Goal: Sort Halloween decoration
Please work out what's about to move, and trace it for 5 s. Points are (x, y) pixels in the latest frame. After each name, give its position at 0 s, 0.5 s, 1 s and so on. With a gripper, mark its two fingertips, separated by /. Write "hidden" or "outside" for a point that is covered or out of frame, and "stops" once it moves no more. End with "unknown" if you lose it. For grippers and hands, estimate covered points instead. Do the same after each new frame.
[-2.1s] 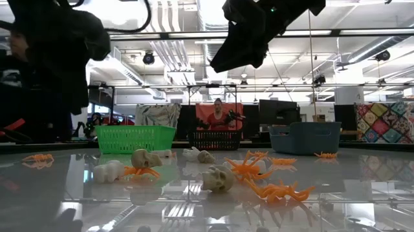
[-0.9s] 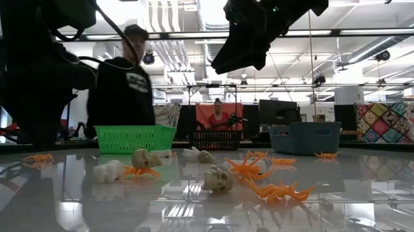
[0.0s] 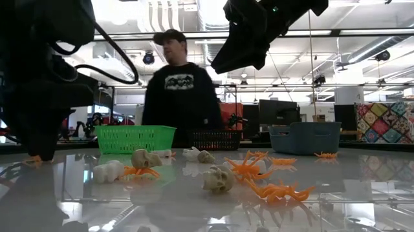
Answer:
orange toy spider: (38, 158) (37, 159) (74, 124) (112, 89) (149, 55) hidden hidden hidden hidden hidden hidden
robot's left gripper: (36, 157)/(45, 160) (40, 158)/(46, 160) (46, 153)/(51, 155) (80, 128)/(82, 129) (158, 51)/(158, 50) (194, 53)/(194, 53) (199, 83)/(201, 83) (200, 110)/(202, 110) (199, 110)/(203, 110) (203, 89)/(207, 88) (195, 48)/(197, 44)
robot's right gripper: (214, 67)/(217, 71) (214, 66)/(217, 70) (214, 66)/(217, 70) (214, 66)/(217, 70) (230, 37)/(231, 43) (241, 30)/(241, 37) (241, 30)/(241, 38) (242, 33)/(242, 40) (242, 34)/(242, 41) (242, 35)/(242, 42) (233, 32)/(234, 41)

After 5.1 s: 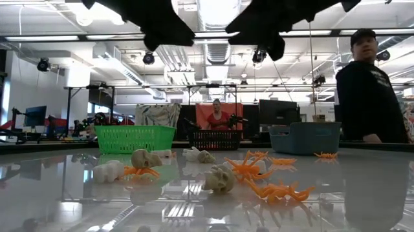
beige toy skull: (206, 157) (206, 157) (206, 157) (206, 157) (206, 157) (206, 157) (206, 157) (207, 157) (210, 142) (214, 121) hidden
robot's left gripper: (191, 43)/(193, 38) (173, 31)/(171, 22) (152, 38)/(149, 29) (139, 39)/(135, 29) (129, 50)/(125, 41) (128, 50)/(123, 40) (128, 51)/(123, 42) (128, 50)/(123, 41) (129, 49)/(124, 40) (133, 43)/(129, 34) (137, 7)/outside
robot's right gripper: (228, 32)/(230, 41) (207, 51)/(210, 57) (200, 87)/(204, 91) (203, 113)/(211, 116) (210, 115)/(218, 120) (208, 142)/(218, 144) (205, 155)/(214, 155) (207, 162)/(210, 162) (219, 153)/(220, 153) (189, 100)/(190, 101) (152, 96)/(153, 96)

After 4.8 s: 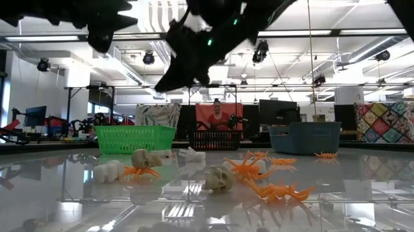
robot's left gripper: (136, 19)/(132, 8) (138, 5)/outside (139, 10)/(136, 1) (145, 37)/(142, 29) (155, 59)/(153, 53) (160, 71)/(159, 65) (161, 95)/(160, 91) (158, 129)/(158, 131) (157, 145)/(158, 149) (158, 147)/(159, 151) (163, 142)/(165, 145)
robot's right gripper: (160, 88)/(161, 88) (152, 107)/(153, 107) (151, 106)/(157, 107) (179, 80)/(183, 84) (207, 26)/(206, 35) (217, 31)/(215, 39) (219, 28)/(217, 37) (220, 32)/(217, 40) stops

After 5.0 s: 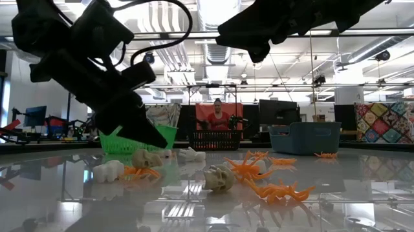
white toy ghost: (162, 154) (162, 154) (162, 150) (163, 145) (164, 140) (177, 79) (185, 60) (185, 58) (184, 59) (196, 70) (211, 84)
robot's left gripper: (163, 142)/(165, 145) (156, 149)/(156, 154) (155, 152)/(155, 155) (155, 153)/(155, 153) (156, 139)/(156, 139) (172, 78)/(172, 78) (179, 61)/(179, 61) (180, 58)/(180, 58) (180, 59)/(180, 59) (179, 62)/(179, 61) (178, 67)/(178, 64)
robot's right gripper: (219, 32)/(217, 41) (219, 33)/(217, 41) (219, 33)/(217, 41) (220, 33)/(217, 41) (219, 32)/(217, 41) (212, 45)/(211, 50) (193, 54)/(196, 58) (191, 55)/(194, 59) (192, 56)/(192, 57) stops

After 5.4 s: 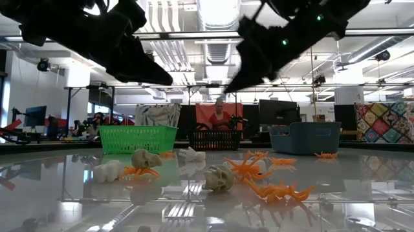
robot's left gripper: (171, 82)/(171, 80) (171, 82)/(171, 80) (171, 82)/(171, 80) (171, 82)/(171, 80) (169, 84)/(169, 83) (159, 40)/(158, 37) (147, 42)/(146, 39) (146, 43)/(146, 39) (146, 43)/(146, 39) (146, 42)/(146, 39) (157, 41)/(157, 38)
robot's right gripper: (225, 90)/(225, 90) (293, 111)/(294, 111) (295, 118)/(295, 118) (292, 117)/(298, 117) (270, 93)/(273, 92) (249, 87)/(248, 87) (252, 128)/(248, 126) (258, 132)/(253, 131) (256, 138)/(254, 137) (262, 141)/(251, 137) (262, 146)/(251, 142)

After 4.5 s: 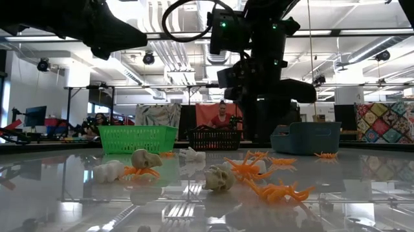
orange toy spider: (259, 155) (259, 155) (259, 155) (258, 155) (250, 152) (239, 148) (234, 151) stops
robot's left gripper: (146, 42)/(146, 39) (157, 41)/(157, 38) (165, 35)/(166, 32) (165, 36)/(165, 32) (165, 36)/(165, 33) (165, 36)/(165, 33) (165, 36)/(165, 33) (167, 39)/(167, 36) (190, 64)/(190, 63) (183, 58)/(183, 58) (182, 61)/(182, 61)
robot's right gripper: (262, 141)/(251, 137) (262, 146)/(251, 142) (266, 156)/(254, 152) (263, 156)/(257, 155) (252, 151)/(250, 151) (238, 139)/(236, 139) (235, 137)/(235, 137) (241, 138)/(241, 138) (240, 107)/(240, 107) (231, 104)/(231, 104) (222, 99)/(222, 99)

